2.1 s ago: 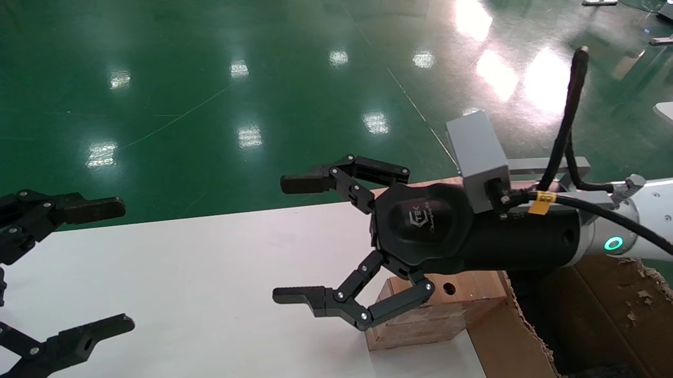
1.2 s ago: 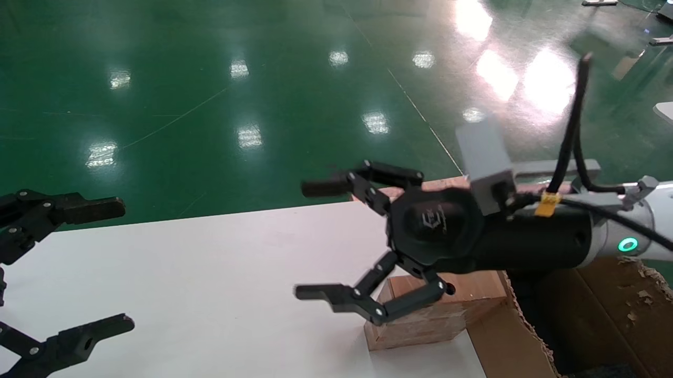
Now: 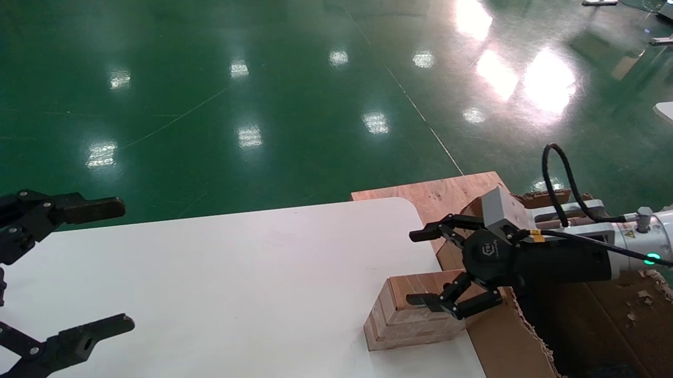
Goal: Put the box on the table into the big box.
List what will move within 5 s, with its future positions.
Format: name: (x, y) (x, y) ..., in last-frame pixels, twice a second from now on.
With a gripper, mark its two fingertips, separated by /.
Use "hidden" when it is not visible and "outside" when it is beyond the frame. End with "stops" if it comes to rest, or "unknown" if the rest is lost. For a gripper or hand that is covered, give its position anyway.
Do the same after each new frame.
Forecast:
robot's right gripper: (403, 298)/(404, 248) (407, 303)/(408, 255) (407, 309)/(408, 260) (414, 320)/(412, 270) (422, 329)/(419, 279) (431, 332)/(428, 281) (434, 329)/(431, 280) (436, 330)/(432, 280) (438, 326)/(435, 277) (438, 324)/(435, 275) (439, 318)/(436, 269)

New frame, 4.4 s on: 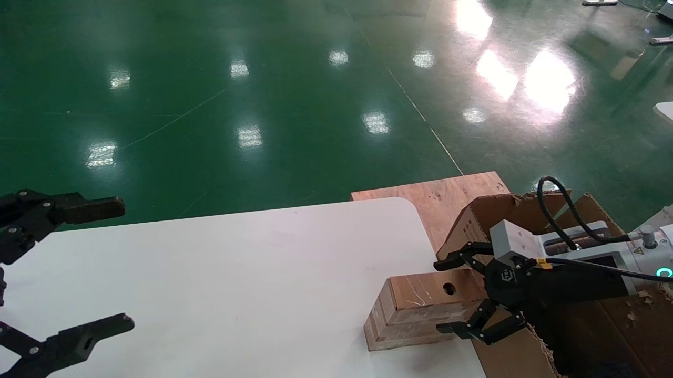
small taped cardboard box: (429, 309) (429, 309) (429, 309) (429, 309) (428, 307) (420, 305) (487, 261) (608, 192) (634, 241) (637, 266) (631, 271)
robot's left gripper: (58, 318)/(55, 216) (58, 318)/(55, 216) (57, 318)/(55, 215) (59, 316)/(56, 216) (70, 300)/(67, 224) (81, 276)/(79, 241) (83, 262)/(83, 253) stops
robot's right gripper: (438, 325)/(435, 276) (439, 319)/(436, 270) (437, 318)/(434, 268) (437, 317)/(434, 269) (434, 313)/(432, 273) (424, 300)/(424, 276) (453, 215)/(456, 196) (654, 161)/(669, 145) outside outside outside

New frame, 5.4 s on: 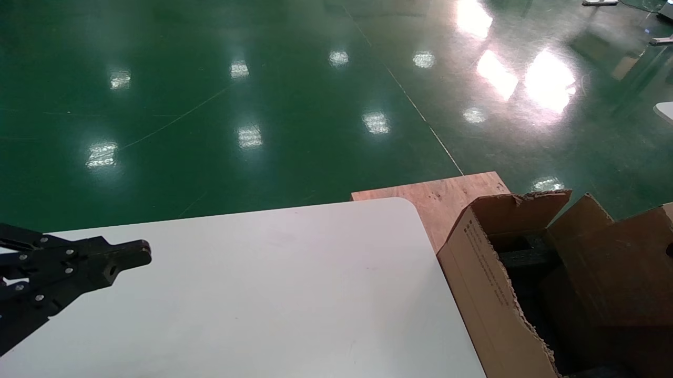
small taped cardboard box: (628, 272) (624, 278) (622, 282) (620, 287) (618, 292) (615, 297) (611, 302) (606, 307) (603, 310) (603, 312) (565, 334)
robot's left gripper: (83, 260)/(83, 255) (83, 260)/(83, 255) (83, 260)/(83, 255) (83, 260)/(83, 255) (83, 260)/(83, 255) (83, 260)/(83, 255) (83, 260)/(83, 255) (83, 260)/(83, 255) (83, 260)/(83, 255) (83, 262)/(82, 252) (80, 279)/(77, 238)
robot's right gripper: outside (672, 258)/outside outside (665, 262)/outside (649, 271)/(665, 269) (642, 282)/(658, 280) (636, 279)/(652, 277) (625, 282)/(641, 280) (620, 286)/(635, 285) (620, 287)/(636, 286) (618, 289)/(641, 286)

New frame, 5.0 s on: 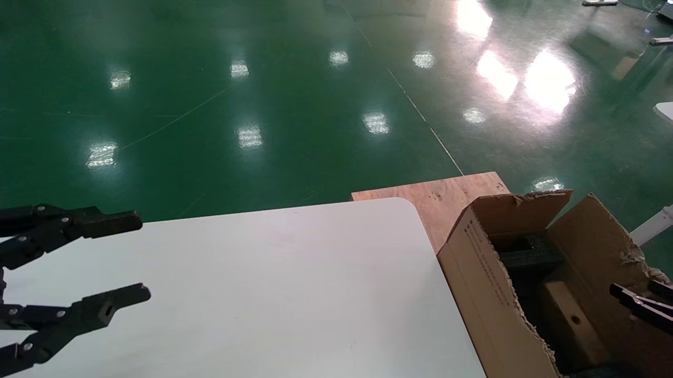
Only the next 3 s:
robot's left gripper: (79, 281)/(77, 237) (67, 305)/(63, 221) (58, 317)/(55, 216) stops
robot's right gripper: (617, 289)/(642, 286) (584, 261)/(617, 251) (502, 220)/(532, 194) (467, 207)/(495, 174) (464, 197)/(490, 157) (411, 197)/(427, 144) (335, 229)/(342, 162)

